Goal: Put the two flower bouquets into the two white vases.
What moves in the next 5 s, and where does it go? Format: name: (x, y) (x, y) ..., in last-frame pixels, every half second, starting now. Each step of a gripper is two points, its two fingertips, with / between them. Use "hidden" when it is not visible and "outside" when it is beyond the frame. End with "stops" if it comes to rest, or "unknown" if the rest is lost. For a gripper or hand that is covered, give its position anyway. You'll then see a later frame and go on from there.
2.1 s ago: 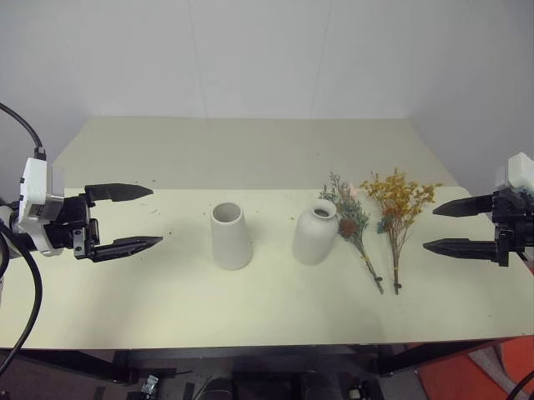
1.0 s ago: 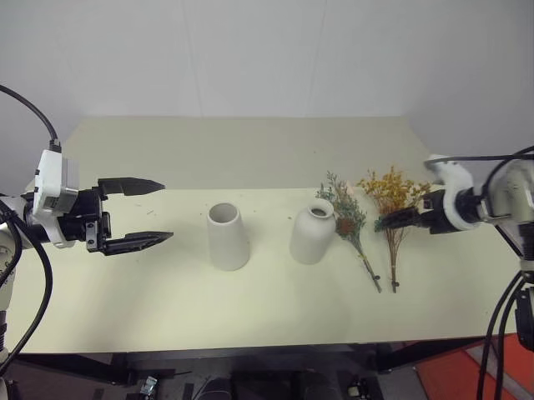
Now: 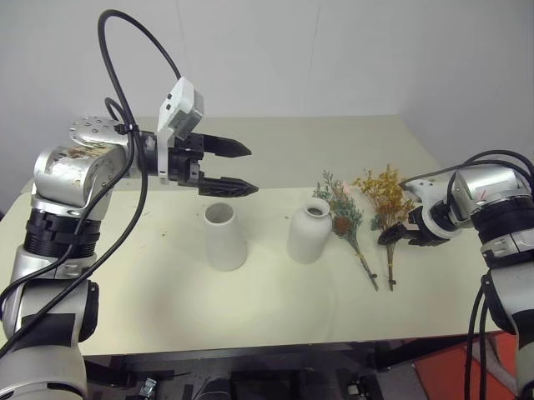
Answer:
yellow flower bouquet: (394, 218) (394, 218) (393, 206) (391, 131) (341, 45) (257, 59) (222, 86) (199, 130) (190, 160) (193, 169) (199, 170)
left gripper: (252, 153)/(259, 189) (270, 152)/(278, 186) (273, 152)/(279, 186) (252, 149)/(259, 183) (200, 150)/(209, 186) (172, 169)/(181, 207) (170, 178)/(179, 217) (170, 178)/(179, 217) (166, 168)/(174, 210) (169, 137)/(174, 185) (212, 78)/(216, 132)
right gripper: (378, 242)/(395, 228) (370, 251)/(392, 237) (383, 245)/(388, 232) (373, 186)/(376, 172) (304, 120)/(309, 117) (230, 141)/(236, 138) (204, 175)/(210, 172) (197, 202)/(211, 186) (217, 212)/(234, 185) (253, 212)/(269, 183) (289, 205)/(308, 180)

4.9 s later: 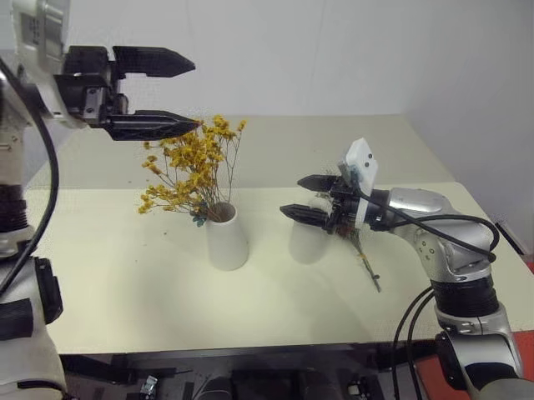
yellow flower bouquet: (196, 170) (212, 171) (214, 171) (217, 170) (220, 167) (220, 165) (214, 162) (229, 162) (228, 162) (216, 167) (212, 169)
left gripper: (195, 67)/(201, 124) (281, 122)/(278, 164) (286, 124)/(284, 166) (290, 126)/(289, 167) (299, 120)/(299, 162) (292, 107)/(293, 149) (269, 103)/(273, 145) (278, 51)/(285, 103) (330, 76)/(336, 123) (310, 134)/(318, 174) (301, 152)/(308, 190)
right gripper: (279, 208)/(297, 182) (328, 192)/(350, 168) (332, 210)/(353, 192) (336, 228)/(356, 215) (335, 244)/(355, 234) (335, 248)/(355, 237) (337, 250)/(357, 239) (335, 248)/(354, 237) (335, 248)/(355, 238) (339, 249)/(358, 238) (343, 248)/(358, 240)

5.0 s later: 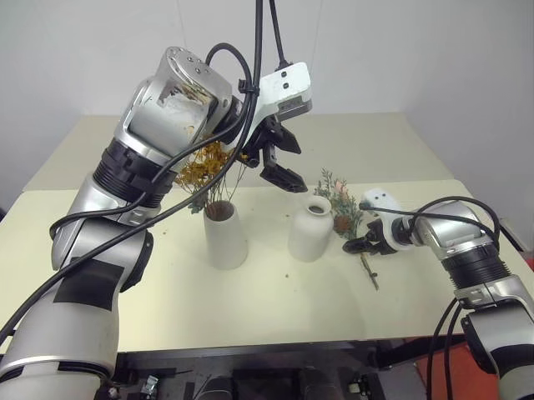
yellow flower bouquet: (212, 169) (210, 169) (204, 170) stops
green bouquet with pine cone: (346, 224) (353, 197) (375, 94) (358, 95) (341, 96) (315, 124) (292, 148) (293, 147) (300, 141) (314, 129) (328, 117)
left gripper: (301, 152)/(308, 190) (299, 152)/(306, 190) (292, 152)/(299, 189) (290, 151)/(297, 188) (288, 150)/(295, 188) stops
right gripper: (343, 248)/(358, 240) (355, 222)/(359, 219) (357, 136)/(362, 135) (338, 142)/(343, 141) (318, 148)/(323, 147) (307, 165)/(321, 162) (306, 172)/(334, 163) (295, 174)/(313, 167) (295, 170)/(301, 167) (304, 161)/(309, 159) (313, 152)/(318, 151)

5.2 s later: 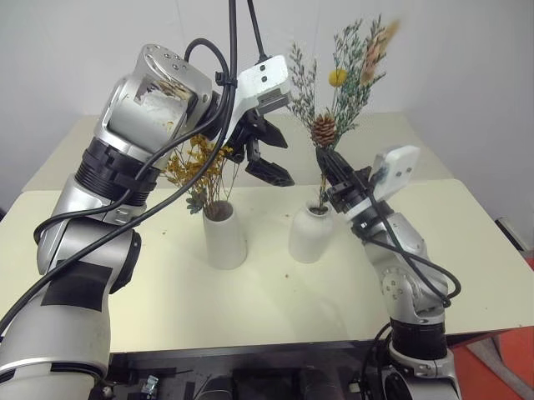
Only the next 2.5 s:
green bouquet with pine cone: (334, 112) (330, 114) (322, 127) (318, 140) stops
left gripper: (288, 147)/(295, 184) (288, 147)/(295, 184) (288, 147)/(295, 184) (288, 147)/(295, 184) (285, 135)/(294, 172) (280, 117)/(291, 155)
right gripper: (316, 148)/(322, 148) (312, 149)/(318, 148) (304, 158)/(327, 153) (308, 170)/(344, 160) (328, 178)/(365, 166) (341, 179)/(376, 168)

